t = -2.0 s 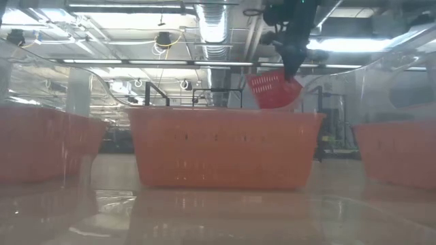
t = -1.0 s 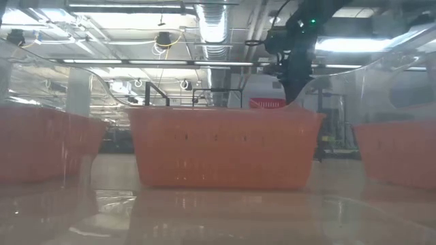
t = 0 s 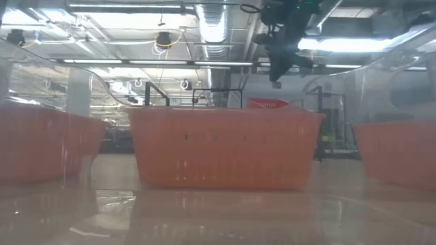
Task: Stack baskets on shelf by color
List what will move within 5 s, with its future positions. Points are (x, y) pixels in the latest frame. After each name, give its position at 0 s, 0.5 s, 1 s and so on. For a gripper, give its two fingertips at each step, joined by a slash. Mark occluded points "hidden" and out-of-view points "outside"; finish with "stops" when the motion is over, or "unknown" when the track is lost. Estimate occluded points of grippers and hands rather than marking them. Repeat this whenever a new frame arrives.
red plastic basket: (270, 114) (270, 114) (270, 114) (274, 118) (278, 122) hidden hidden hidden hidden hidden hidden
robot's right gripper: (269, 81)/(272, 82) (261, 101)/(261, 101) (257, 94)/(257, 94) (260, 97)/(260, 97) (236, 100)/(236, 100) (239, 129)/(239, 129) (239, 117)/(239, 117) (277, 96)/(277, 96) (309, 92)/(309, 92) (297, 118)/(297, 118) (278, 119)/(278, 119)

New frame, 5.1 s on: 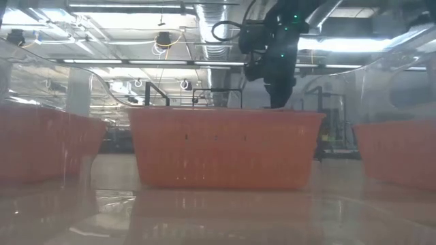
orange plastic basket: (401, 154) (401, 154) (401, 154) (401, 154) (401, 154) (401, 154) (390, 147) (372, 136) (285, 80) (218, 60) (218, 96)
orange plastic basket: (225, 148) (225, 148) (225, 148) (225, 148) (225, 148) (225, 148) (225, 148) (225, 148) (212, 147) (202, 147) (202, 147)
robot's right gripper: (274, 119)/(274, 119) (284, 103)/(284, 103) (333, 60)/(334, 61) (360, 60)/(361, 62) (405, 95)/(398, 95) (409, 129)/(388, 125) (395, 152)/(381, 148) (352, 133)/(351, 133) (247, 35)/(248, 35) (225, 64)/(225, 64) (228, 101)/(229, 102)

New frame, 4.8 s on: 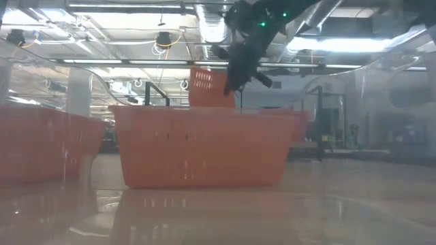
orange plastic basket: (212, 90) (228, 106) (235, 111) (238, 117) (241, 125) stops
orange plastic basket: (46, 144) (46, 144) (46, 144) (46, 144) (46, 144) (46, 144) (46, 144) (46, 144) (46, 144) (49, 144) (102, 109)
orange plastic basket: (202, 147) (202, 147) (202, 147) (202, 147) (202, 147) (202, 147) (202, 147) (202, 147) (202, 147) (202, 147) (224, 148)
robot's left gripper: outside outside outside outside outside outside (136, 12)/(137, 10) (39, 76)/(39, 75) (24, 125)/(1, 119) (5, 167)/outside (79, 138)/(79, 138)
robot's right gripper: (223, 93)/(223, 93) (243, 108)/(243, 108) (252, 115)/(252, 115) (251, 115)/(254, 115) (248, 113)/(253, 115) (234, 95)/(237, 96) (259, 72)/(261, 73) (262, 70)/(264, 72) (262, 70)/(264, 71) (285, 70)/(285, 70) (315, 13)/(315, 13)

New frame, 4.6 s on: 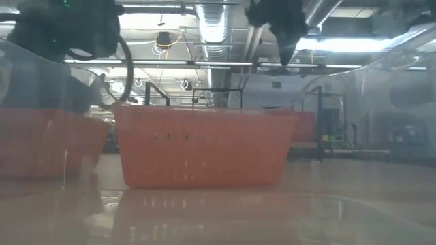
orange plastic basket: (49, 144) (116, 100) (182, 57) (225, 39) (228, 59) (230, 75) (234, 91) (238, 106) (241, 100) (244, 93) (246, 99)
orange plastic basket: (202, 147) (229, 148) (256, 149) (272, 150) stops
robot's left gripper: outside (100, 127)/(100, 127) (190, 52)/(190, 52) (208, 52)/(208, 52) (210, 73)/(210, 73) (221, 96)/(221, 96) (216, 107)/(216, 107) (221, 116)/(221, 116) (232, 97)/(232, 97) (227, 99)/(227, 99) (225, 100)/(230, 98)
robot's right gripper: (288, 64)/(288, 64) (324, 3)/(324, 3) (343, 20)/(343, 20) (349, 43)/(349, 43) (355, 33)/(355, 33) (368, 27)/(368, 27) (377, 23)/(377, 23) (379, 22)/(379, 22) (382, 21)/(382, 21) (386, 20)/(386, 20) (390, 18)/(390, 18)

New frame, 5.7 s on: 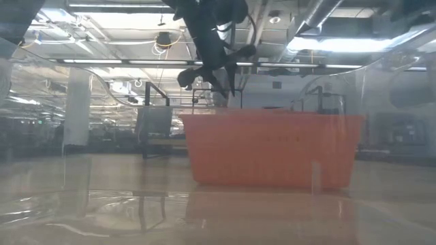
orange plastic basket: (272, 150) (272, 150) (272, 150) (272, 150) (271, 150) (269, 150) (271, 150) (261, 105) (238, 44) (239, 67) (244, 92)
robot's left gripper: (229, 98)/(233, 95) (232, 28)/(232, 28) outside outside outside outside outside outside outside outside outside
robot's right gripper: (391, 18)/(391, 18) (378, 4)/(378, 4) outside (289, 59)/(288, 65) (283, 116)/(278, 122) (273, 130)/(270, 134) (266, 149)/(263, 152) (259, 113)/(259, 113) (249, 38)/(250, 38) (252, 83)/(252, 83) (259, 99)/(259, 99)

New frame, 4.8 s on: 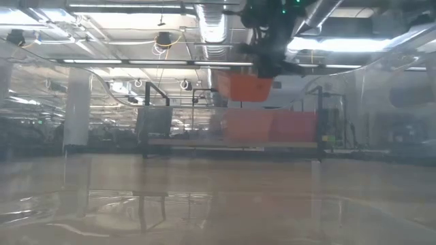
orange plastic basket: (244, 86) (245, 101) (246, 110) (246, 115) (246, 117) (245, 122) (245, 122) (243, 122) stops
robot's right gripper: (257, 92)/(257, 92) (257, 105)/(257, 105) (256, 114)/(256, 114) (249, 105)/(256, 107) (237, 77)/(245, 81) (272, 82)/(272, 82) (254, 127)/(254, 127) (229, 128)/(229, 128) (216, 111)/(216, 111) (215, 73)/(215, 73) outside

